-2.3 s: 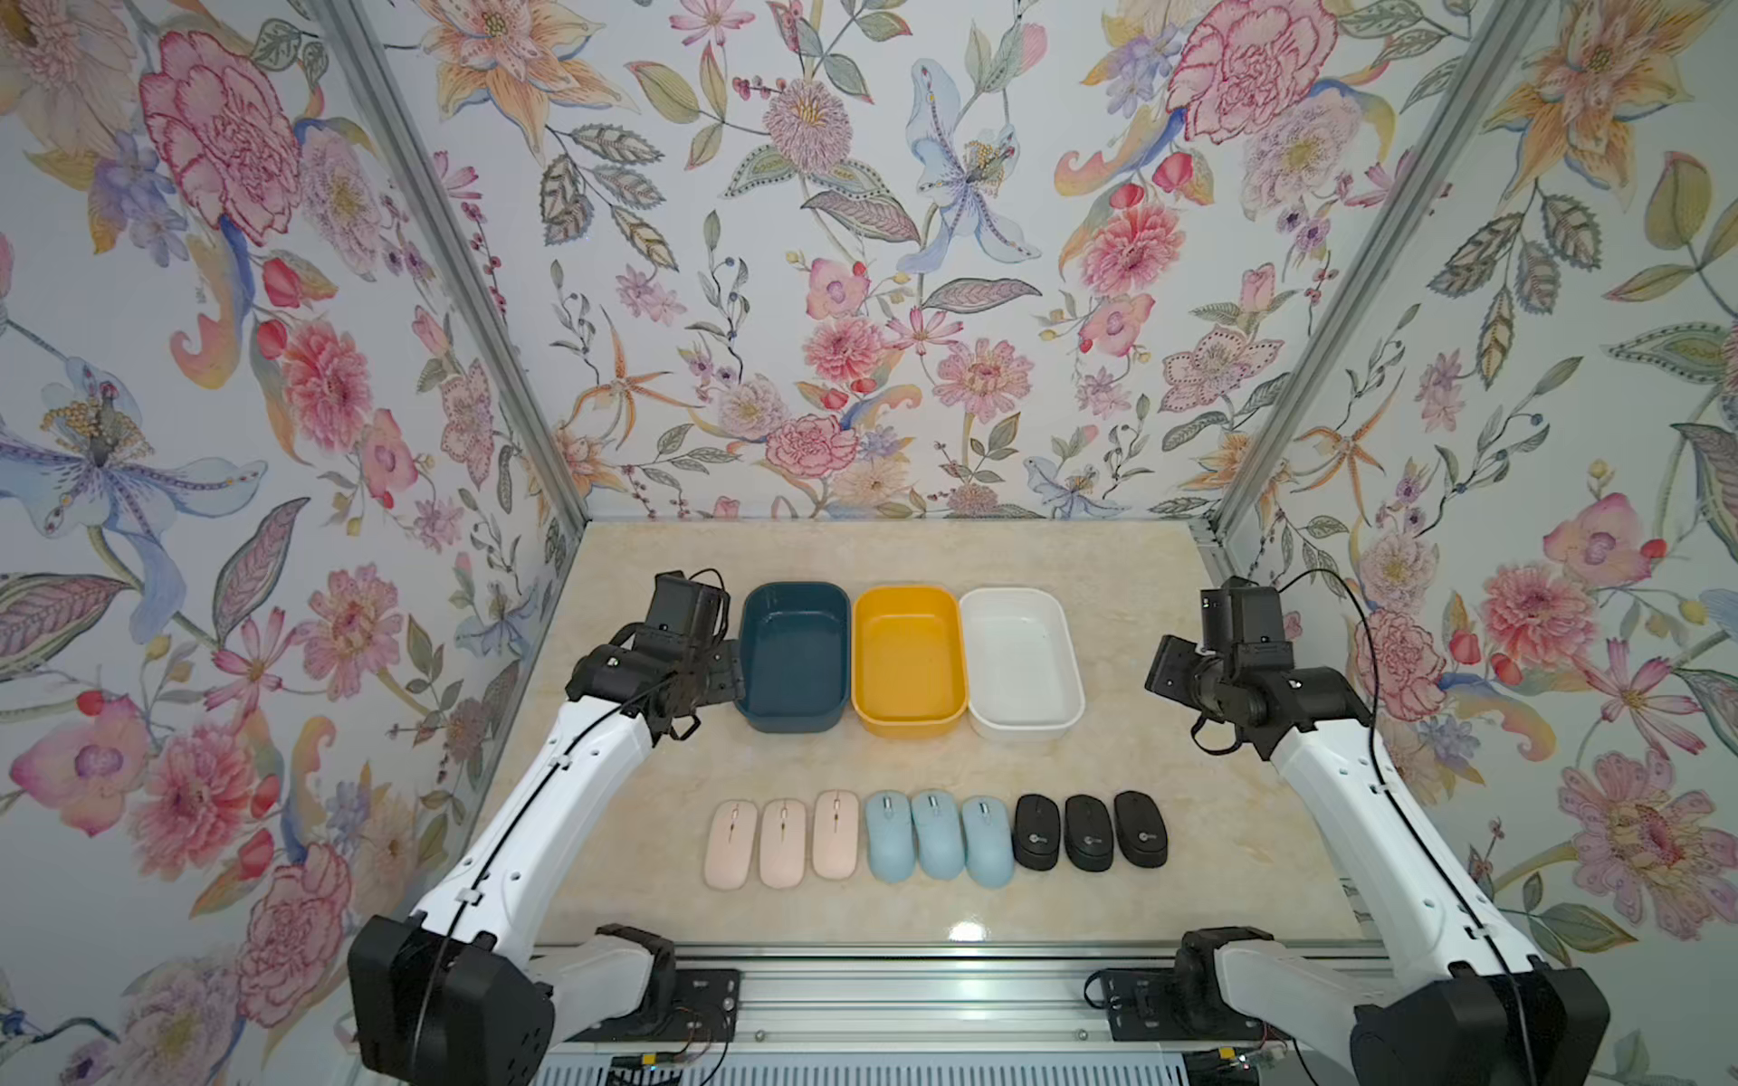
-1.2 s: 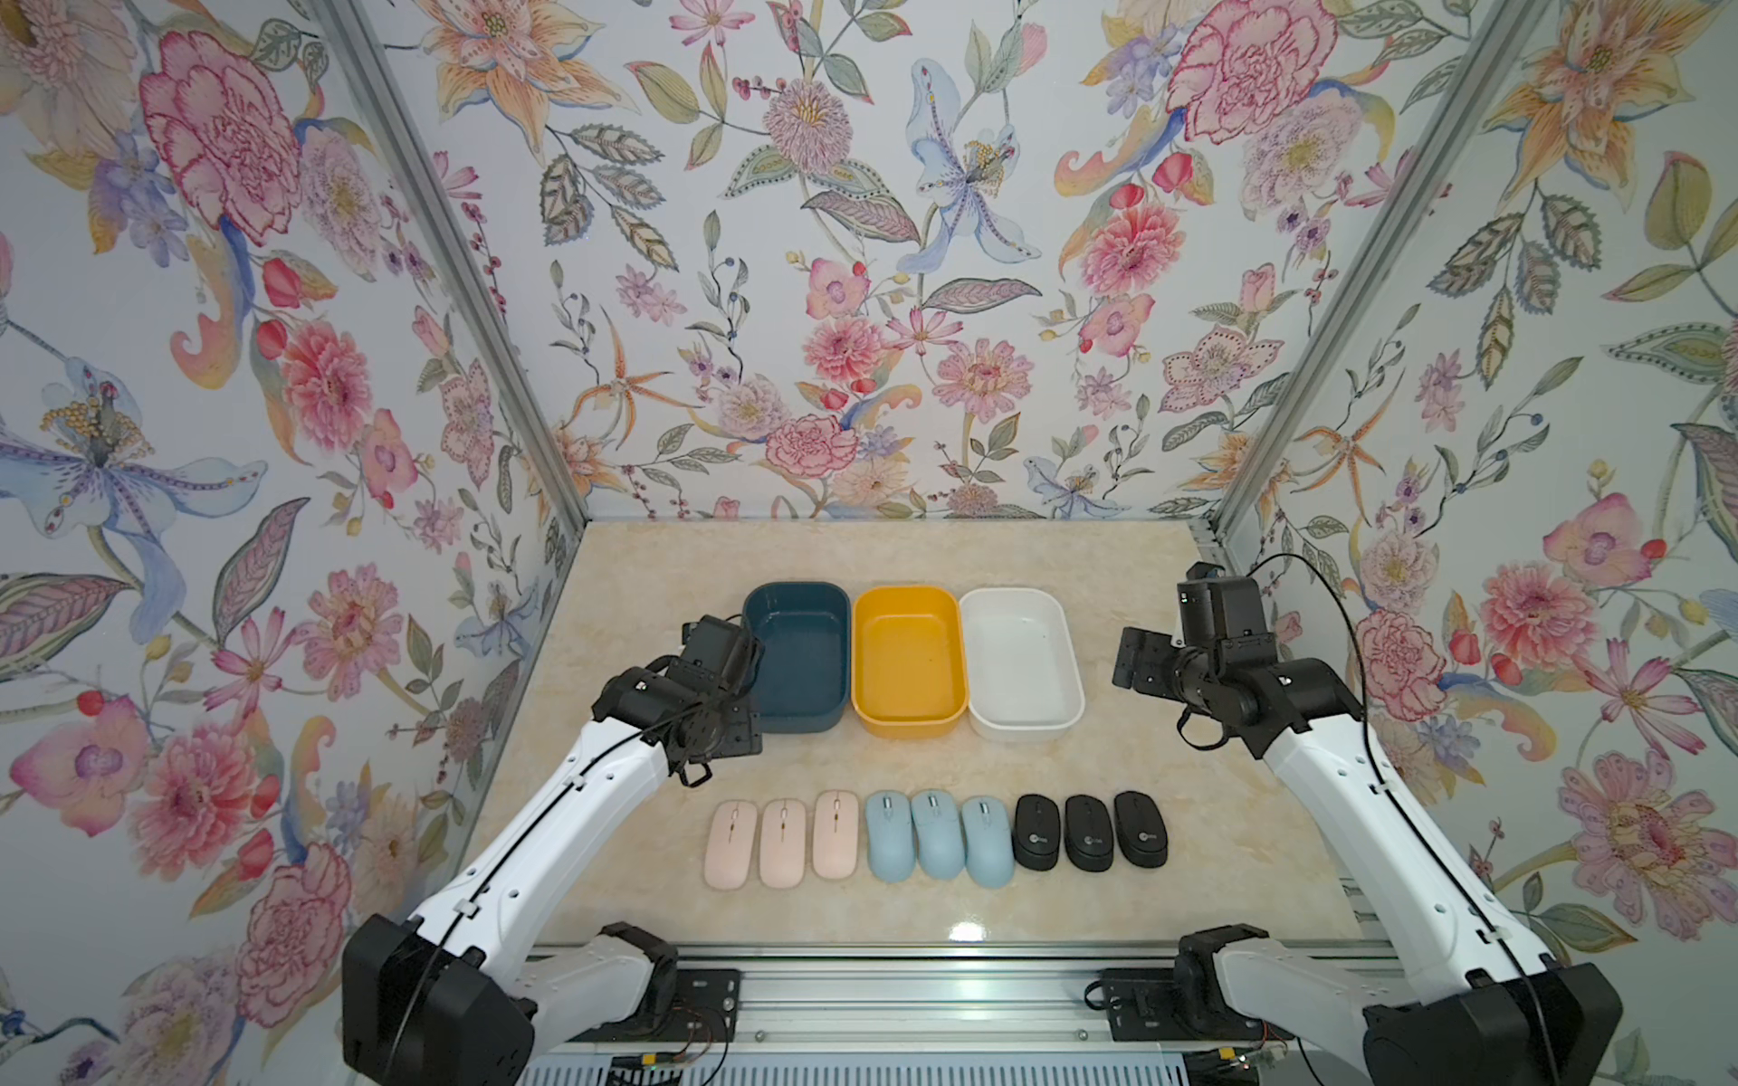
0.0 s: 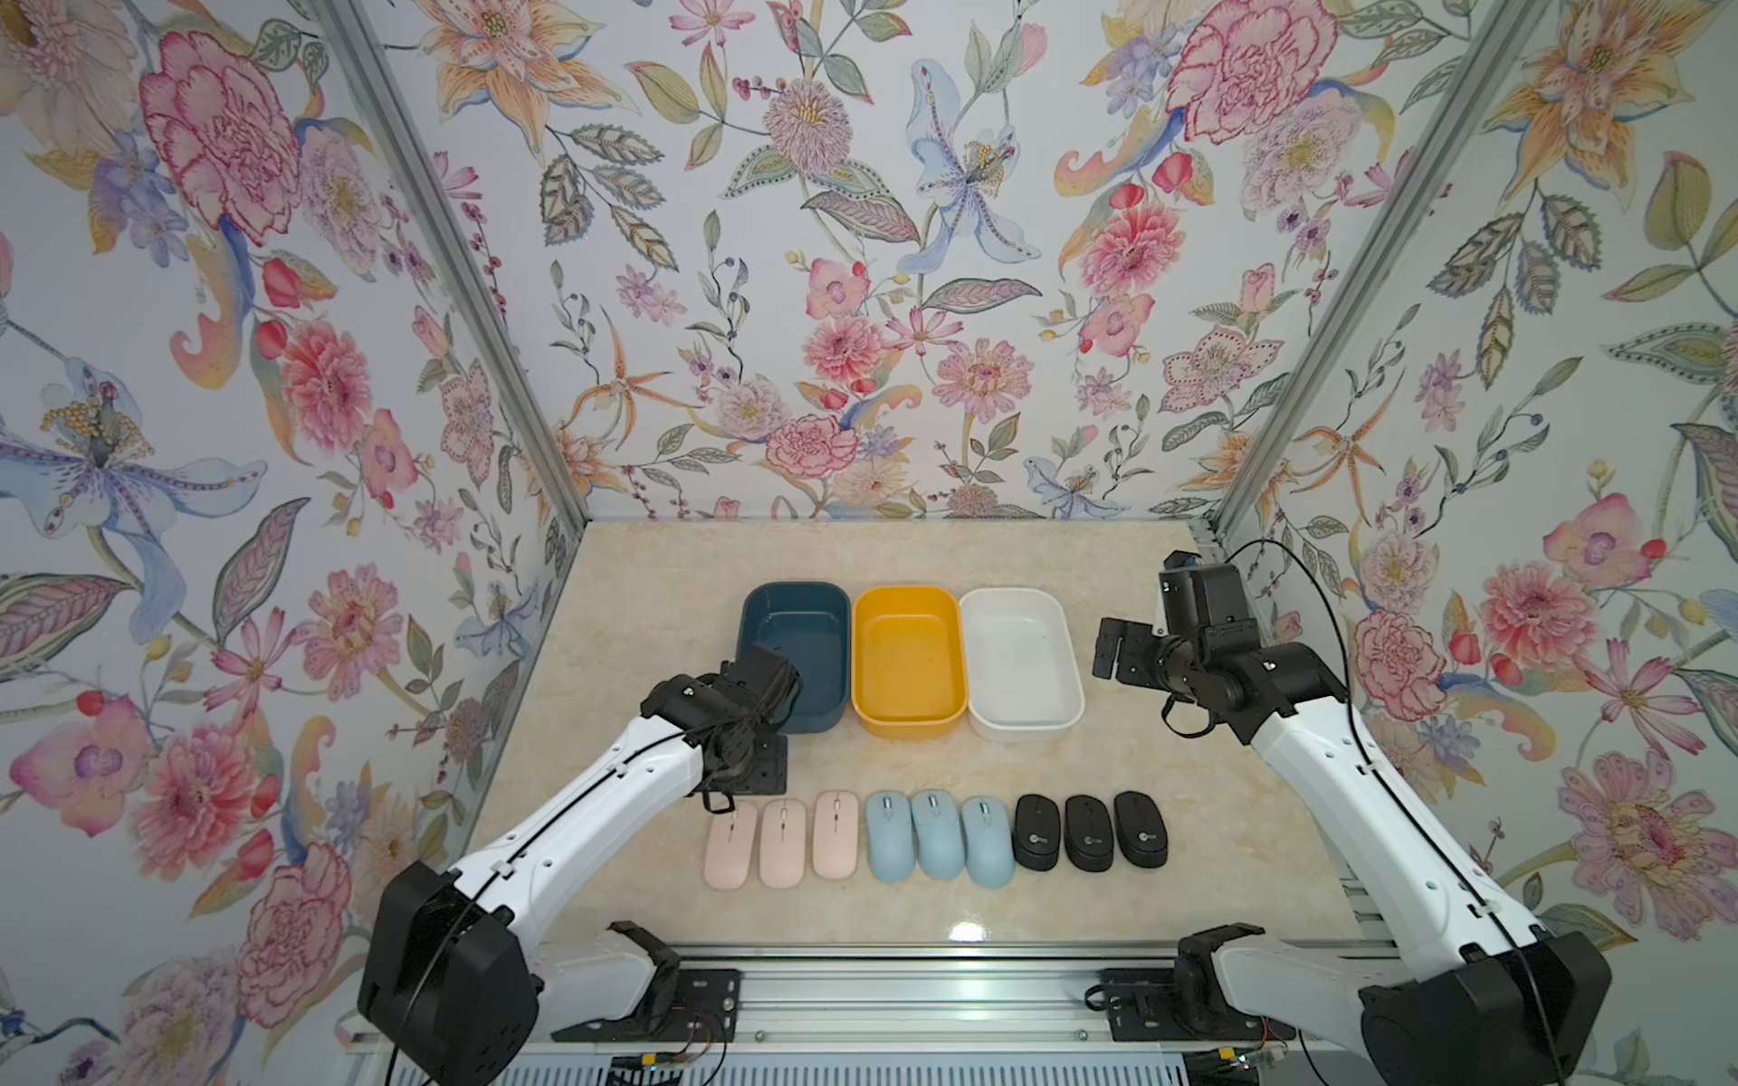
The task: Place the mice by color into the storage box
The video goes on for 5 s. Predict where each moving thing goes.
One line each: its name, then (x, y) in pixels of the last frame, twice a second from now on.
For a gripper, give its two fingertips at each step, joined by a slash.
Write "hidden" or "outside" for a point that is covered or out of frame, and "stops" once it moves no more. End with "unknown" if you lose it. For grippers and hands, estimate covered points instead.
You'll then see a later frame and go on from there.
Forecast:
pink mouse: (730, 844) (730, 844) (730, 844) (730, 844) (727, 844) (725, 842) (723, 839) (738, 767) (764, 692) (789, 632) (796, 631)
robot's left gripper: (707, 777)/(769, 777) (698, 855)/(759, 849) (691, 870)/(753, 859) (697, 869)/(757, 859) (689, 862)/(749, 848) (702, 853)/(746, 845) (701, 852)/(746, 844) (714, 783)/(759, 774) (747, 681)/(791, 675) (771, 629)/(810, 626) (780, 635)/(816, 633)
robot's right gripper: (1098, 643)/(1173, 656) (1086, 649)/(1160, 660) (1077, 650)/(1151, 659) (1077, 647)/(1151, 656) (1076, 641)/(1150, 651) (1075, 639)/(1148, 648) (1074, 639)/(1148, 648) (1073, 633)/(1146, 642) (1076, 603)/(1150, 613) (1078, 605)/(1152, 615) (1089, 608)/(1166, 618)

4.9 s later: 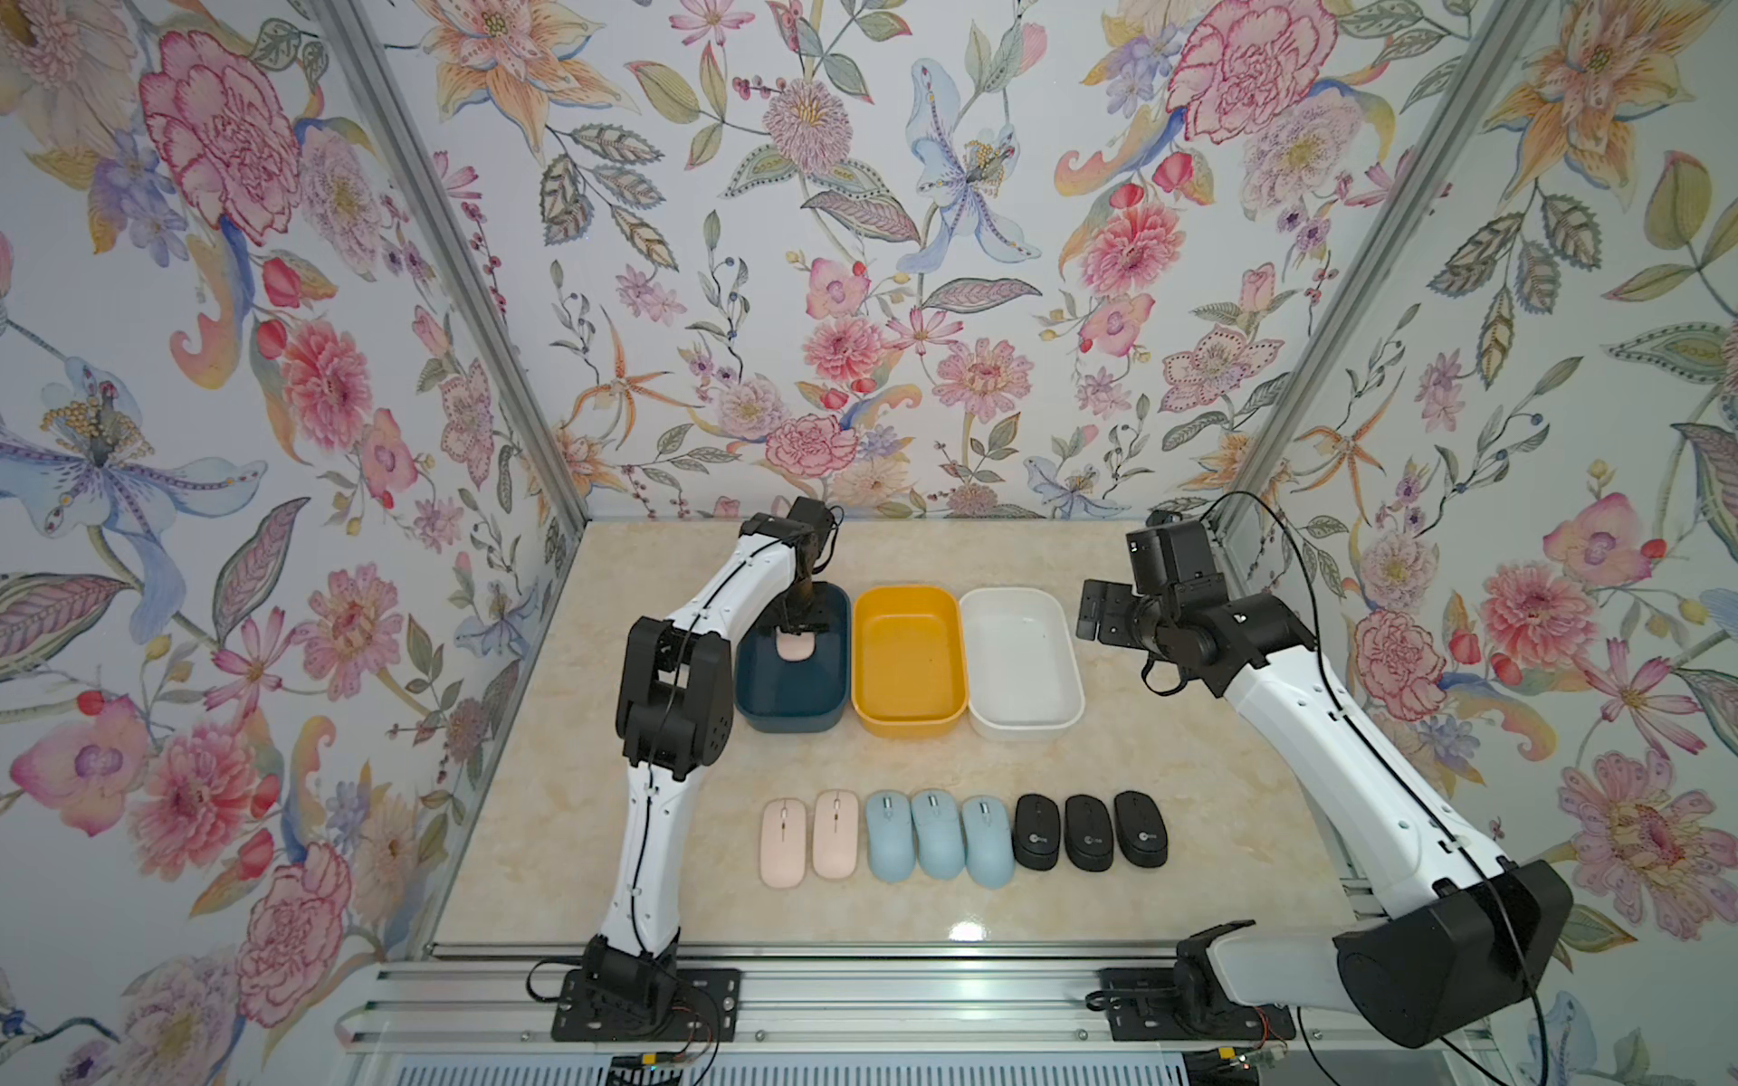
robot's left gripper: (778, 633)/(815, 631) (781, 639)/(817, 637) (777, 639)/(818, 638) (766, 620)/(818, 618) (753, 679)/(814, 681) (722, 779)/(784, 778) (729, 840)/(790, 837) (750, 849)/(810, 848) (750, 853)/(809, 852) stops

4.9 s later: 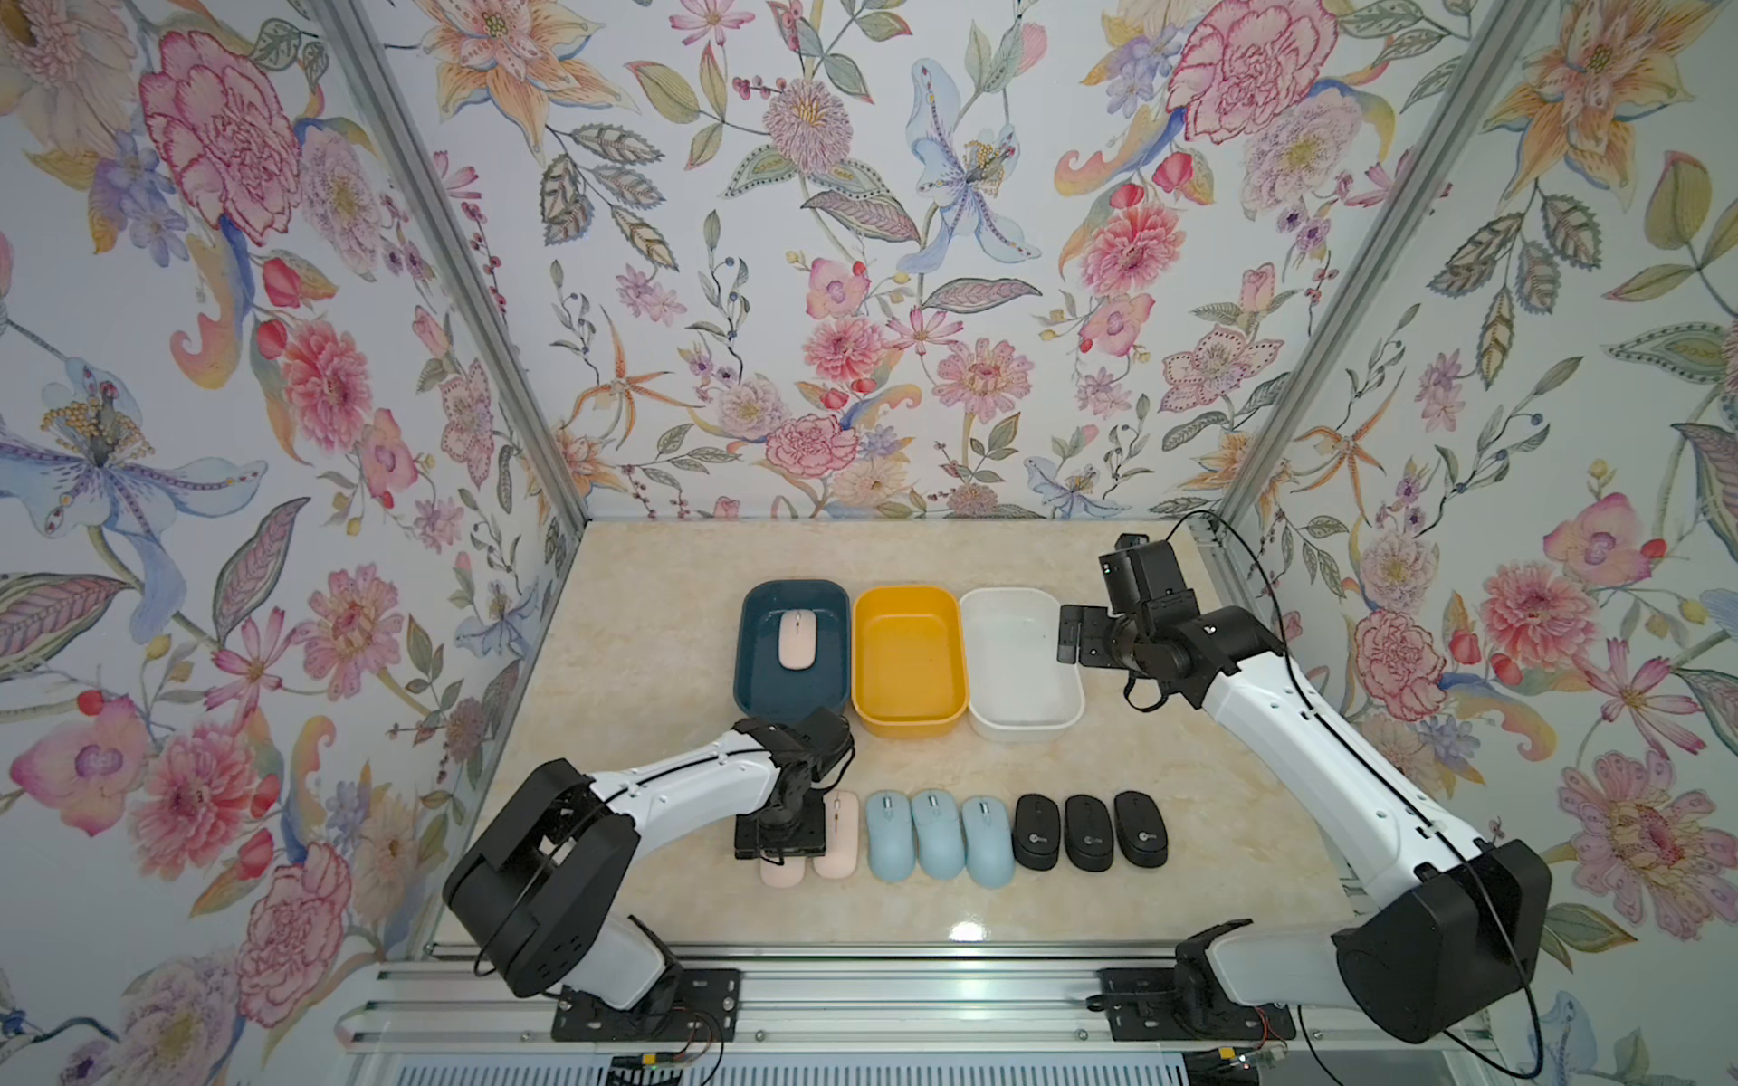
pink mouse: (782, 842) (782, 839) (801, 733) (811, 649) (807, 646) (809, 654) (811, 663) stops
robot's left gripper: (762, 854)/(808, 852) (763, 848)/(807, 847) (782, 737)/(827, 732) (793, 649)/(835, 647) (790, 649)/(829, 649) (790, 659)/(828, 660) (791, 664)/(831, 665) (786, 658)/(836, 659) (757, 640)/(812, 642) (767, 762)/(825, 771) (800, 809)/(858, 818)

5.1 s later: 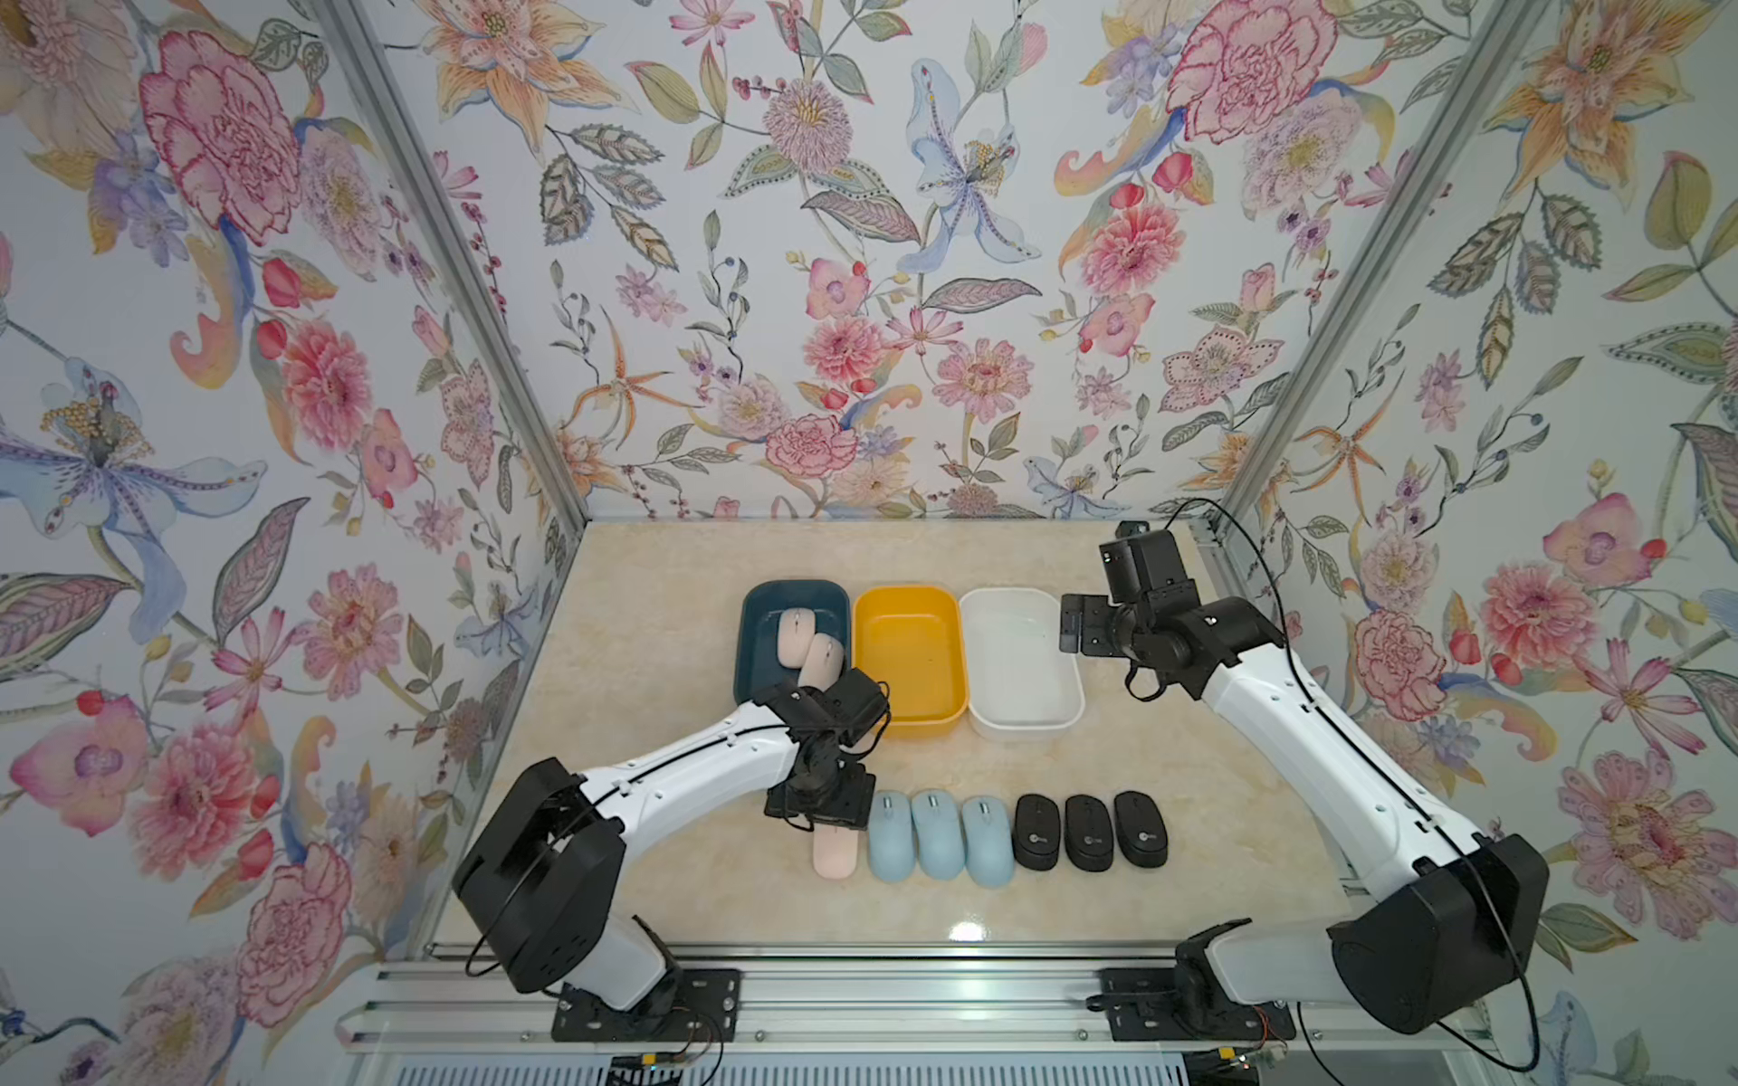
pink mouse: (834, 834) (834, 834) (832, 834) (830, 834) (830, 826) (829, 763) (821, 677) (805, 649) (791, 658) (790, 667) (784, 674)
robot's left gripper: (802, 813)/(859, 822) (806, 832)/(862, 838) (805, 838)/(860, 843) (811, 836)/(856, 839) (810, 835)/(853, 838) (821, 781)/(865, 781) (803, 670)/(845, 665) (789, 647)/(827, 642) (776, 658)/(814, 654) stops

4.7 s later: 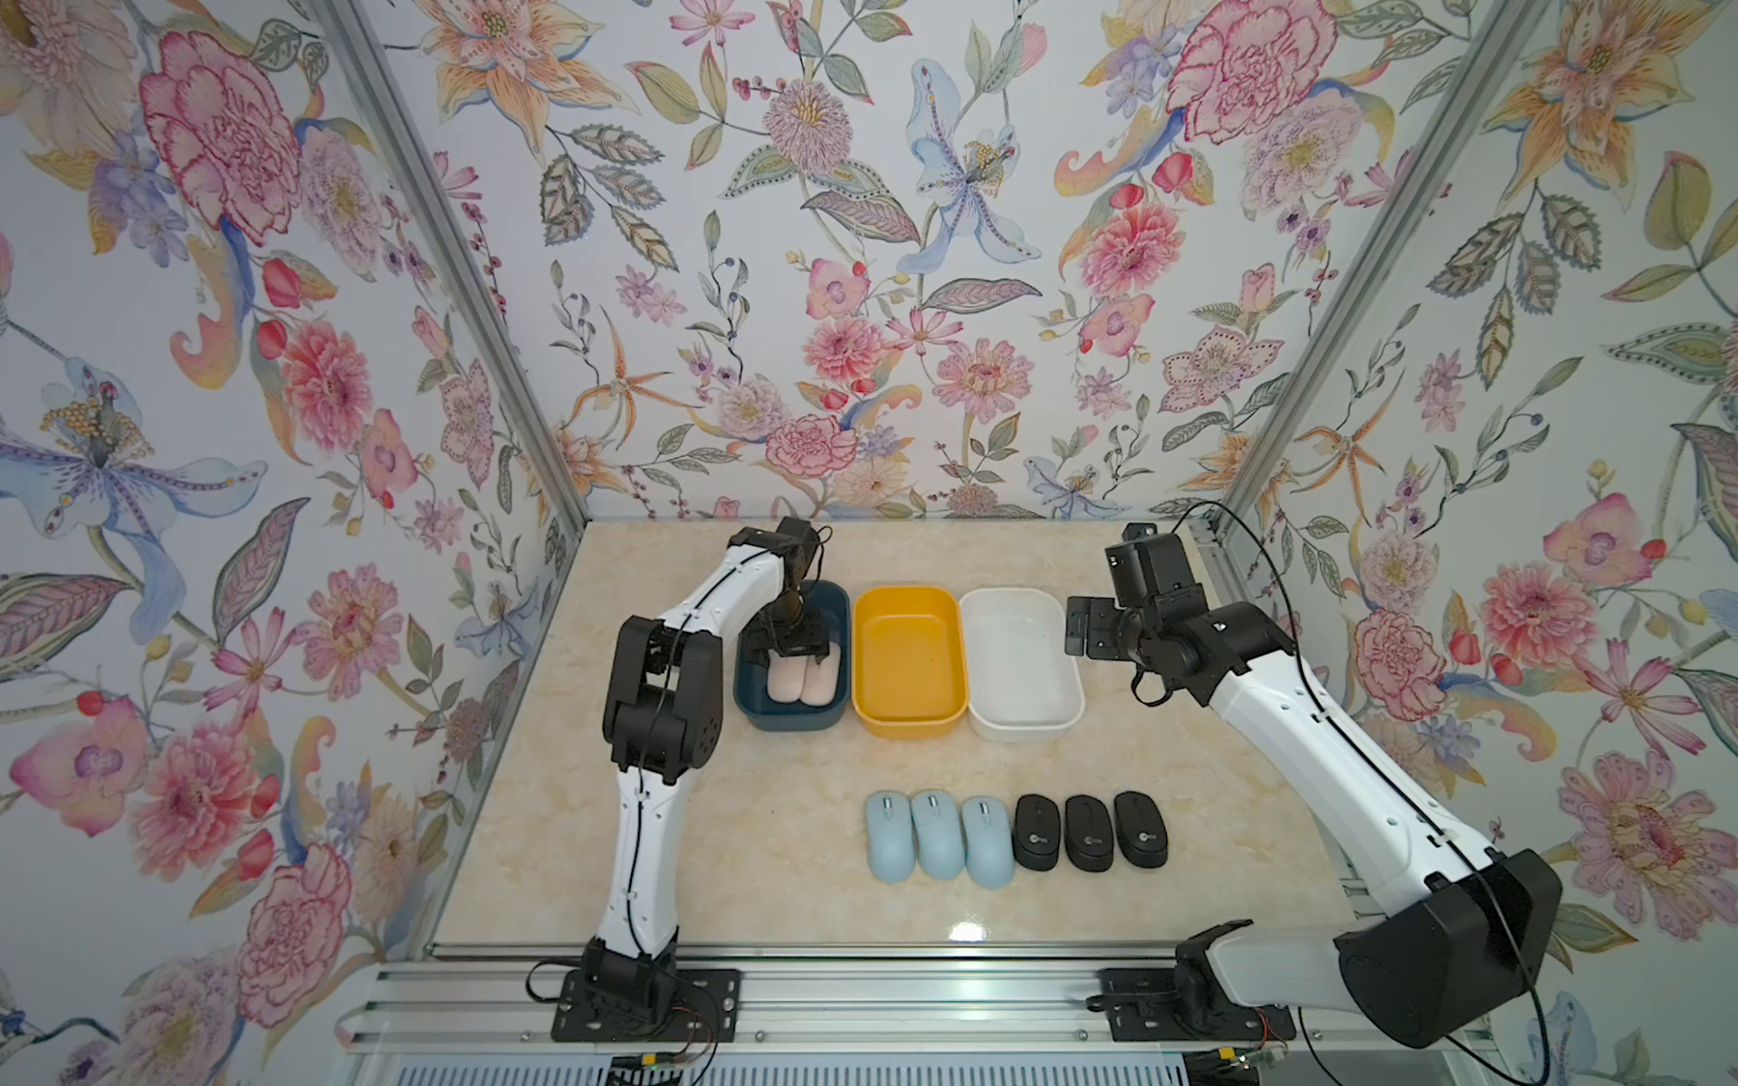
robot's left gripper: (771, 664)/(819, 661) (760, 643)/(813, 640) (809, 715)/(866, 718) (830, 810)/(889, 816) (855, 831)/(913, 835) (859, 838)/(916, 843) (857, 841)/(912, 844) (853, 841)/(905, 846) (858, 838)/(905, 844) (857, 838)/(899, 843) (856, 810)/(901, 813)

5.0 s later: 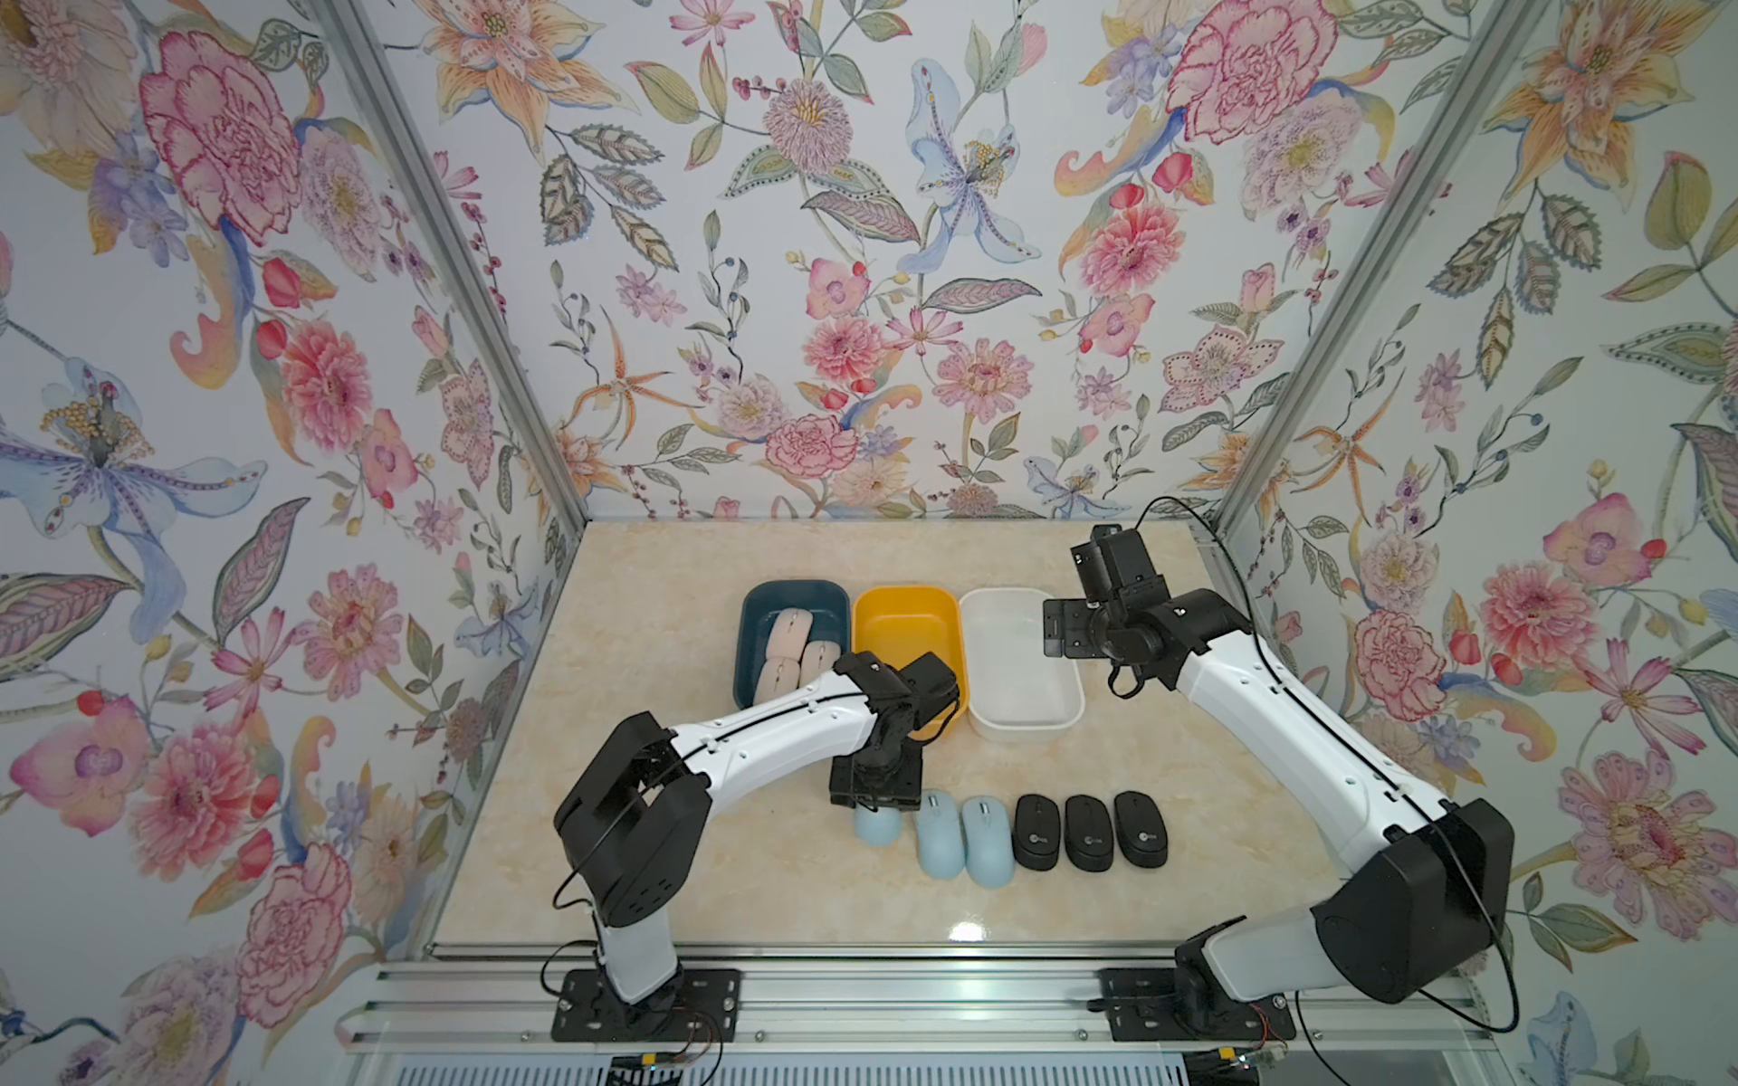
light blue mouse: (880, 801) (903, 674) (894, 638) (895, 640) (896, 643) hidden hidden hidden (899, 643) stops
robot's left gripper: (858, 804)/(902, 807) (884, 661)/(927, 660) (875, 634)/(913, 633) (880, 637)/(916, 635) (878, 642)/(917, 642) (878, 640)/(919, 642) (906, 679)/(955, 693) (911, 822)/(965, 839) (923, 839)/(977, 850) (916, 835)/(969, 844) (893, 827)/(945, 834)
robot's right gripper: (1055, 625)/(1129, 623) (1061, 600)/(1137, 600) (1094, 587)/(1177, 588) (1102, 597)/(1186, 597) (1101, 606)/(1185, 606) (1101, 608)/(1184, 611) (1083, 599)/(1163, 599) (1104, 627)/(1187, 631) (1121, 656)/(1208, 661) stops

